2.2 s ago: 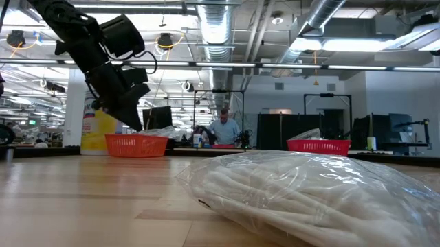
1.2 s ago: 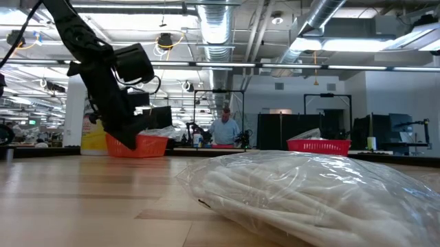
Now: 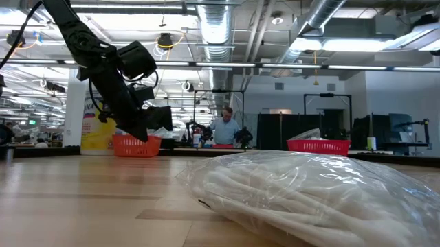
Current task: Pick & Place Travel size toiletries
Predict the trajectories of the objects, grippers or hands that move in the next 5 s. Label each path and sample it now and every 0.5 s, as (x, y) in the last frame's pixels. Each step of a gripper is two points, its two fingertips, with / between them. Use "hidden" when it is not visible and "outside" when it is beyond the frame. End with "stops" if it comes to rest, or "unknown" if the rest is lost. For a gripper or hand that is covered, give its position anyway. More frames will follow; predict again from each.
robot's left gripper: (147, 139)/(147, 139) (153, 143)/(154, 143) (160, 144)/(160, 144) (148, 149)/(148, 149) (110, 161)/(110, 161) (51, 170)/(51, 170) outside outside outside outside (13, 167)/(13, 167)

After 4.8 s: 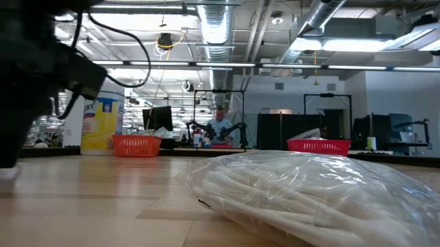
packet of black hairpins: (2, 174) hidden hidden (84, 174) (147, 169) (164, 167) (166, 167) (184, 165) (200, 163) (200, 163) (207, 163)
robot's left gripper: (3, 169)/(3, 169) outside outside (107, 177)/(107, 177) (184, 152)/(184, 152) (139, 158)/(139, 158) (130, 170)/(130, 170) (201, 165)/(201, 165) (214, 148)/(214, 148) (206, 143)/(206, 143) (210, 159)/(210, 159)
robot's right gripper: outside outside outside outside outside outside (286, 44)/(286, 44) (280, 46)/(280, 46) (284, 57)/(284, 57) (280, 70)/(278, 73) (273, 80)/(270, 86)

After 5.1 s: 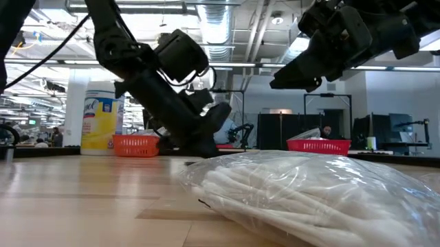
robot's left gripper: (216, 164)/(216, 164) (223, 169)/(223, 169) (217, 158)/(217, 158) (203, 166)/(203, 166) (176, 146)/(176, 146) (186, 138)/(186, 138) (188, 139)/(188, 139) (192, 138)/(192, 138) (202, 148)/(202, 148) (204, 158)/(204, 158) (199, 161)/(199, 161)
robot's right gripper: (273, 79)/(269, 86) (274, 81)/(270, 88) (273, 86)/(270, 93) (260, 113)/(261, 118) (252, 99)/(254, 105) (240, 118)/(244, 122) (230, 139)/(235, 142) (233, 145)/(239, 145) (236, 150)/(240, 150) stops

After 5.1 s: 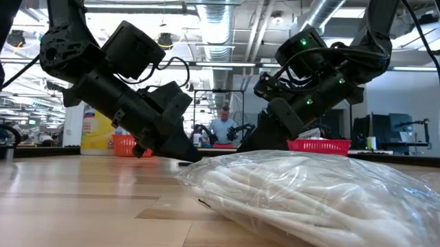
robot's left gripper: (199, 162)/(199, 162) (193, 168)/(193, 168) (195, 163)/(195, 163) (196, 160)/(196, 160) (195, 170)/(195, 170) (202, 156)/(202, 156) (198, 161)/(198, 161) (197, 164)/(197, 164) (195, 164)/(195, 164) (202, 152)/(202, 152) (197, 162)/(197, 162)

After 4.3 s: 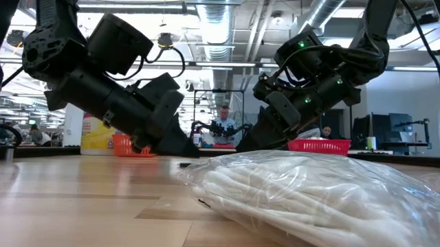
robot's left gripper: (200, 156)/(200, 156) (198, 159)/(198, 159) (195, 163)/(195, 163) (193, 167)/(193, 167) (195, 163)/(195, 163) (197, 161)/(197, 161) (198, 157)/(198, 157) (197, 164)/(197, 164) (202, 158)/(202, 158) (201, 158)/(201, 158) (198, 165)/(198, 165)
robot's right gripper: (236, 148)/(240, 152) (236, 149)/(241, 153) (236, 149)/(240, 153) (236, 147)/(240, 154) (232, 157)/(237, 165) (220, 160)/(225, 168) (233, 161)/(234, 163) (231, 160)/(233, 163) (232, 153)/(234, 158) (234, 149)/(235, 154) (234, 150)/(236, 154)

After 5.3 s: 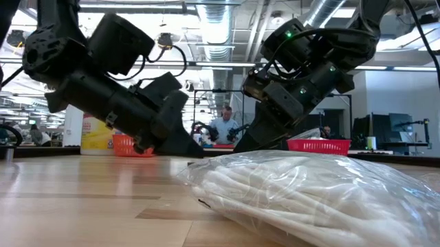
packet of black hairpins: (217, 164) (218, 163) (219, 163) (220, 162) (221, 160) (221, 158) (218, 156) (220, 146) (232, 90) (242, 40) hidden
robot's left gripper: (204, 155)/(204, 155) (199, 164)/(199, 164) (208, 155)/(208, 155) (206, 164)/(206, 164) (205, 170)/(205, 170) (204, 171)/(204, 171) (203, 165)/(203, 165) (206, 117)/(206, 117) (204, 91)/(204, 91) (204, 91)/(204, 91) outside
robot's right gripper: (234, 151)/(237, 155) (234, 151)/(237, 155) (234, 151)/(237, 156) (231, 161)/(237, 166) (230, 161)/(234, 165) (227, 158)/(228, 160) (226, 156)/(227, 156) (228, 153)/(228, 153) (232, 101)/(232, 101) (257, 26)/(257, 26) outside

